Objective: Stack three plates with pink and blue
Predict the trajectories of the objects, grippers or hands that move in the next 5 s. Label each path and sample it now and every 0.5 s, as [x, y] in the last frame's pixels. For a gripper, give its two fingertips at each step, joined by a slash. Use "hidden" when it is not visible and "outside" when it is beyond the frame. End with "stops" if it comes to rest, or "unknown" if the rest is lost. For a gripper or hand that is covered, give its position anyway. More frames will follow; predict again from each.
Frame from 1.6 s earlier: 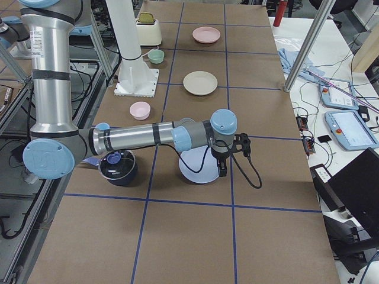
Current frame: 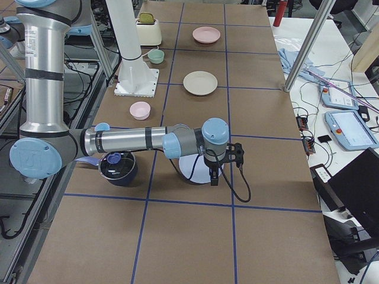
robot's left gripper: outside outside outside outside/[215, 3] [212, 17]/[209, 21] [208, 23]/[205, 28] [209, 25]/[206, 29] [210, 27]/[208, 31] [210, 29]/[208, 32] [207, 30]/[207, 31] [212, 25]/[211, 25]
robot's right gripper: [213, 162]/[214, 182] [211, 161]/[213, 180] [211, 157]/[215, 175] [210, 156]/[214, 174] [210, 155]/[214, 173] [210, 155]/[214, 173] [210, 153]/[214, 170] stops

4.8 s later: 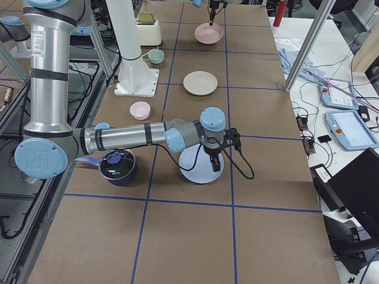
pink plate: [209, 33] [211, 37] [212, 40] [210, 49] [202, 64] [198, 72] [198, 74] [198, 76] [199, 80] stops
robot's left gripper: [210, 27]/[210, 27] [213, 25]/[213, 25] [214, 28]/[214, 28] [209, 44]/[209, 44] [202, 58]/[201, 58] [199, 66]/[199, 67] [199, 67]/[199, 68] [200, 68]/[200, 68] [201, 69]/[201, 69] [201, 68]/[201, 69] [204, 63]/[203, 64]

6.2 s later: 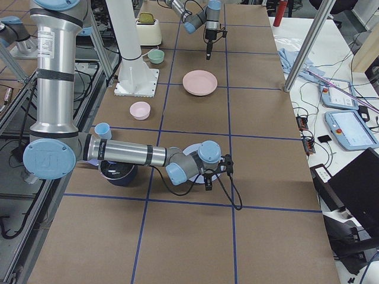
blue plate: [201, 164] [201, 164] [201, 163] [201, 163] [202, 160] [204, 146] [206, 120] [208, 93] [208, 77] [202, 75] [201, 77]
robot's left gripper: [209, 59]/[208, 60] [209, 59]/[208, 60] [208, 59]/[208, 60] [208, 58]/[208, 60] [208, 58]/[207, 59] [208, 58]/[207, 59] [209, 56]/[209, 58] [213, 52]/[212, 54] [216, 49]/[215, 51] stops
robot's right gripper: [206, 168]/[208, 186] [202, 168]/[204, 185] [200, 172]/[202, 189] [200, 178]/[200, 188] [202, 177]/[203, 179] [210, 152]/[210, 153] [218, 120]/[218, 121] [213, 94]/[213, 94] [201, 89]/[201, 89] [197, 87]/[197, 87] [197, 87]/[196, 88]

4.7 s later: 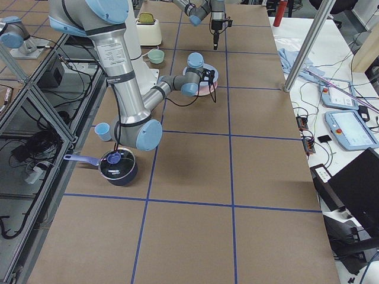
robot's left gripper: [216, 48]/[215, 50] [216, 49]/[215, 51] [217, 46]/[216, 48] [222, 30]/[219, 32] [228, 5]/[225, 9] outside outside outside outside stops
robot's right gripper: [197, 87]/[197, 87] [197, 85]/[196, 90] [204, 85]/[201, 98] [215, 111]/[214, 126] [221, 144]/[225, 161] [219, 160]/[224, 179] [217, 164]/[222, 183] [217, 166]/[222, 185] [216, 161]/[221, 179] stops

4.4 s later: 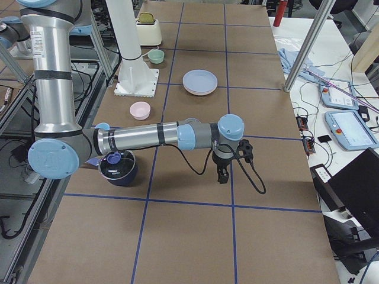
robot's right gripper: [216, 161]/[220, 180] [215, 161]/[218, 180] [213, 162]/[217, 181] [212, 164]/[215, 183] [213, 163]/[214, 183] [213, 164]/[214, 183] [210, 165]/[210, 185] [209, 164]/[210, 184] [210, 164]/[210, 184] [210, 162]/[210, 182] [210, 161]/[211, 181]

